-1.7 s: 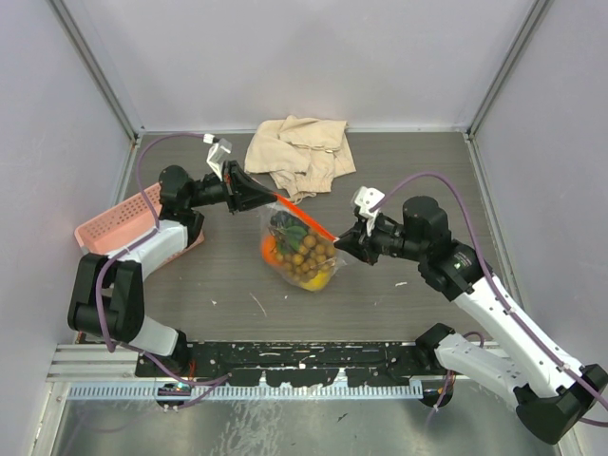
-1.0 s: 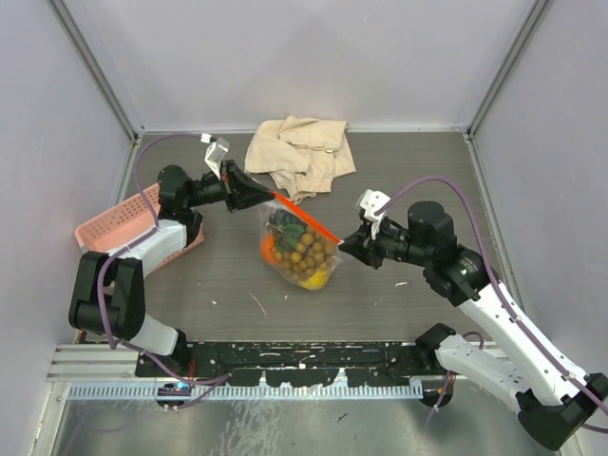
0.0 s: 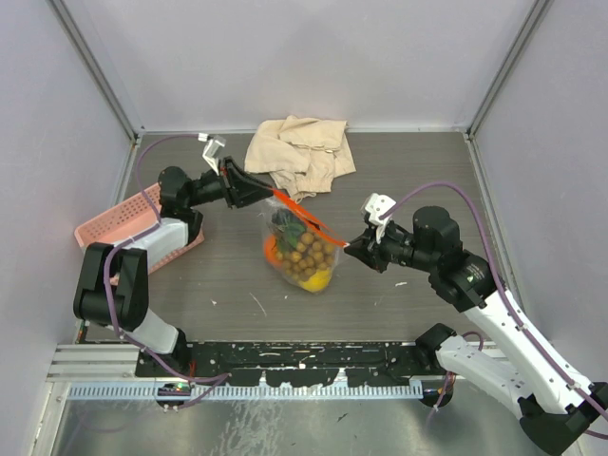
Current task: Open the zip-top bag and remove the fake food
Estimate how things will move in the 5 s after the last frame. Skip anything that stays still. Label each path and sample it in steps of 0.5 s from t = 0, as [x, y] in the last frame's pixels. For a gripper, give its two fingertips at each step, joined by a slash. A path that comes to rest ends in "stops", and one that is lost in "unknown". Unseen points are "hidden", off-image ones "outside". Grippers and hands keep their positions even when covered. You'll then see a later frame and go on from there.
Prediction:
clear zip-top bag of fake fruit with orange zipper: [302, 246] [311, 255] [314, 258] [312, 257] [309, 256] [306, 256] [306, 256] [306, 256] [306, 256] [305, 256] [309, 250]
dark fake grape bunch: [287, 223] [316, 230] [327, 232] [324, 232] [322, 232] [320, 232] [319, 232] [319, 232] [317, 231] [314, 231] [317, 226]
red fake berry cluster with green leaves: [294, 235] hidden hidden hidden hidden hidden hidden hidden [312, 237] [312, 237] [314, 233]
robot's left gripper: [271, 188]/[272, 191] [236, 175]/[249, 184] [241, 219]/[247, 203] [241, 239]/[255, 223] [242, 239]/[261, 217] [260, 233]/[291, 214] [286, 213]/[314, 212] [310, 215]/[311, 216] [304, 215]/[305, 215] stops
robot's right gripper: [346, 248]/[347, 245] [344, 250]/[345, 248] [340, 248]/[341, 245] [337, 247]/[338, 245] [331, 248]/[333, 246] [327, 249]/[328, 247] [326, 250]/[327, 248] [325, 250]/[326, 248] [329, 233]/[353, 210] [339, 209]/[368, 210] [341, 220]/[347, 221]

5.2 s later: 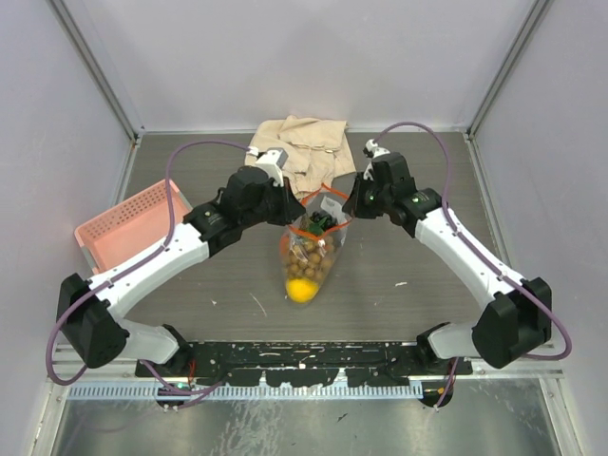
clear zip-top bag of fake fruit with orange zipper: [313, 244] [320, 247] [327, 249] [328, 249] [329, 249] [328, 250] [325, 251] [324, 252] [327, 254] stops
dark fake grape bunch: [320, 221] [314, 229] [308, 236] [309, 235] [310, 235] [309, 236] [307, 237] [305, 237] [308, 239] [311, 241] [308, 245]
robot's left gripper: [303, 209]/[304, 209] [317, 205]/[318, 205] [271, 250]/[279, 248] [277, 246]/[290, 242] [297, 247]/[306, 241] [302, 239]/[311, 229] [301, 240]/[312, 226] [297, 238]/[307, 225] [308, 229]/[310, 226] [305, 227]/[307, 226] [302, 238]/[304, 237]
robot's right gripper: [346, 209]/[346, 209] [350, 176]/[351, 176] [307, 229]/[307, 229] [301, 225]/[302, 225] [300, 227]/[300, 227] [298, 228]/[298, 228] [293, 228]/[294, 228] [290, 231]/[290, 231] [294, 235]/[294, 234] [309, 229]/[310, 229] [318, 233]/[319, 232]

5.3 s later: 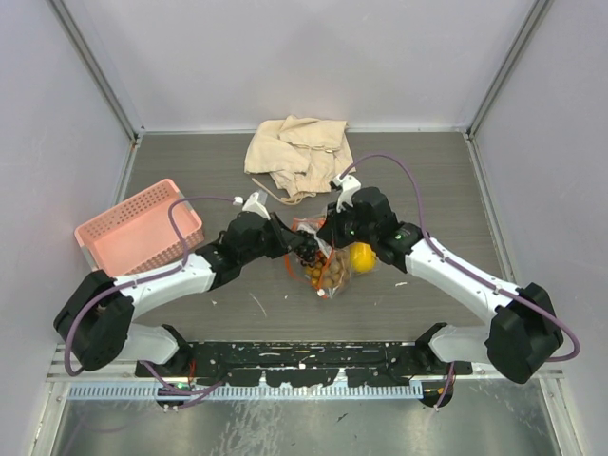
dark fake grape bunch: [307, 247] [302, 246] [299, 249] [303, 252] [304, 253] [305, 253] [306, 252] [307, 254] [307, 257] [305, 259] [302, 262]
robot's left gripper: [300, 239]/[303, 238] [300, 240]/[302, 239] [294, 240]/[295, 240] [296, 248]/[302, 244] [288, 252]/[301, 247] [295, 259]/[310, 256] [294, 264]/[311, 263] [302, 264]/[309, 264] [301, 262]/[302, 262] [298, 263]/[299, 263] [292, 263]/[294, 263]

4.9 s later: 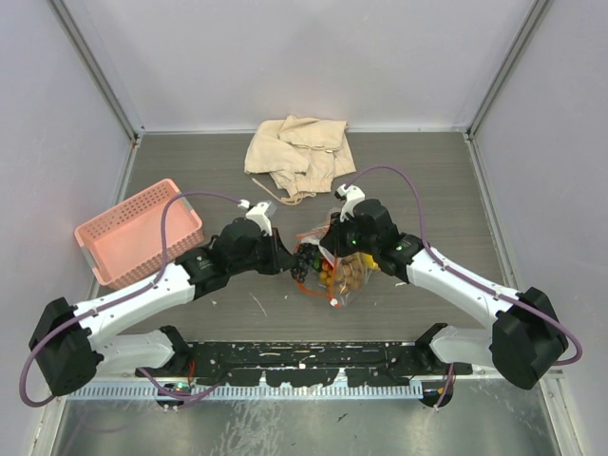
dark fake grape bunch: [303, 261] [300, 267] [295, 273] [286, 269] [289, 262] [295, 247] [300, 242] [300, 249] stops
red fake berry cluster with green leaves: [321, 263] [319, 264] [316, 267] [306, 281] [302, 282] [303, 268] [308, 262] [302, 270] stops
robot's left gripper: [294, 261]/[296, 261] [291, 264]/[292, 264] [287, 265]/[288, 265] [282, 257]/[283, 257] [284, 251]/[285, 251] [292, 235]/[293, 235] [300, 228]/[301, 228] [305, 235]/[306, 234] stops
robot's right gripper: [322, 242]/[323, 242] [323, 244]/[324, 243] [323, 244]/[324, 244] [323, 244]/[324, 243] [323, 244]/[324, 243] [322, 244]/[323, 244] [320, 244]/[322, 243] [321, 248]/[326, 246] [322, 246]/[332, 240] [295, 274]/[306, 265] [291, 274]/[305, 269]

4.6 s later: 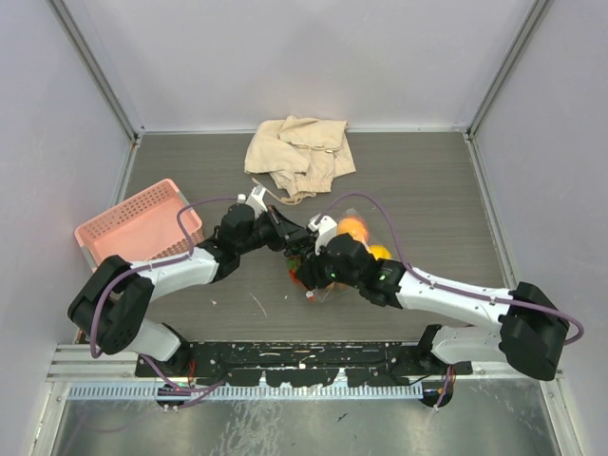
clear zip-top bag of fake fruit with orange zipper: [340, 256] [341, 254] [341, 254] [342, 254] [346, 255] [348, 254] stops
dark fake grape bunch: [302, 247] [302, 247] [302, 247] [303, 247] [306, 242] [299, 233] [281, 224] [236, 215] [191, 206] [167, 206] [154, 218]
red fake berry cluster with green leaves: [301, 270] [301, 269] hidden hidden [306, 265] [311, 262] [318, 262] stops
robot's left gripper: [309, 232]/[309, 232] [309, 233]/[309, 232] [309, 233]/[310, 232] [310, 234]/[311, 233] [308, 232]/[309, 231] [292, 218]/[293, 217] [272, 211]/[273, 210] [224, 200]/[225, 199] [178, 194]/[178, 193] [153, 196]/[153, 194] [139, 219]/[140, 215]
robot's right gripper: [295, 275]/[307, 267] [292, 270]/[307, 267] [293, 263]/[308, 262] [301, 255]/[303, 255] [311, 257]/[312, 257] [319, 259]/[320, 259] [324, 262]/[325, 262] [326, 263]/[327, 263] stops

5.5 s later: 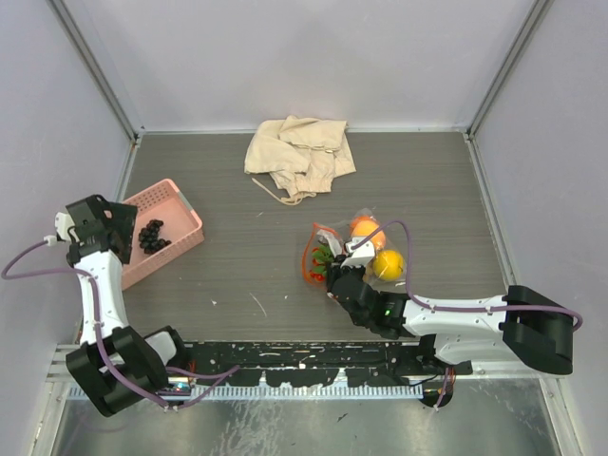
dark fake grape bunch: [152, 237] [142, 240] [139, 241] [139, 241] [139, 241] [139, 241] [139, 241] [139, 241] hidden hidden hidden
red fake berry cluster with green leaves: [322, 263] [322, 262] [323, 261] [322, 257] [324, 251] [320, 251] [311, 253] [285, 245] [238, 222] [199, 204] hidden
robot's left gripper: [130, 247]/[134, 212] [152, 221]/[163, 191] [236, 229]/[251, 221] [268, 242]/[284, 246] [283, 247]/[298, 257] [294, 241]/[306, 268] [301, 241]/[307, 274] [239, 195]/[264, 224] [228, 175]/[256, 202] [273, 140]/[298, 161] [252, 146]/[281, 165]
robot's right gripper: [329, 261]/[330, 261] [329, 260]/[330, 260] [332, 258]/[334, 258] [332, 252]/[333, 252] [331, 247]/[332, 247] [328, 247]/[329, 246] [320, 256]/[321, 255] [295, 242]/[295, 241] [244, 214]/[245, 213] [192, 193]/[192, 193] [162, 195]/[162, 194]

